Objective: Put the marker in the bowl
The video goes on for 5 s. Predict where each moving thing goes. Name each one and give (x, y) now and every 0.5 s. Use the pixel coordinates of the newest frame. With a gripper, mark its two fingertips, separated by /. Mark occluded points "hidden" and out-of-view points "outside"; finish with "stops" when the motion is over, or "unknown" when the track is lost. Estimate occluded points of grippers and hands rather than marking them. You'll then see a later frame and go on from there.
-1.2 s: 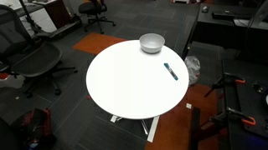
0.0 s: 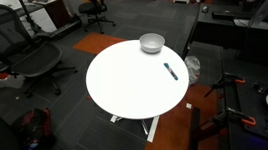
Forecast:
gripper: (251, 6)/(246, 11) (229, 24)/(218, 30) (216, 39)/(202, 46) (204, 50)/(191, 56) (195, 58)/(182, 64) (189, 62)/(176, 67) (183, 63)/(170, 68) (178, 65)/(166, 69) (176, 66)/(165, 70) (172, 69)/(168, 71) (171, 67)/(168, 68)

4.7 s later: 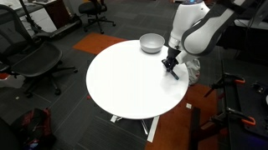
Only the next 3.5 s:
teal marker: (171, 72) (173, 63) (172, 48) (167, 32) (160, 30) (154, 33) (152, 40) (150, 45)
gripper: (171, 69)/(169, 70) (172, 63)/(169, 64) (174, 46)/(172, 47) (166, 27)/(163, 28) (158, 27)/(156, 27) (154, 31)/(151, 31) (155, 30)/(148, 32) (156, 27)/(144, 31)

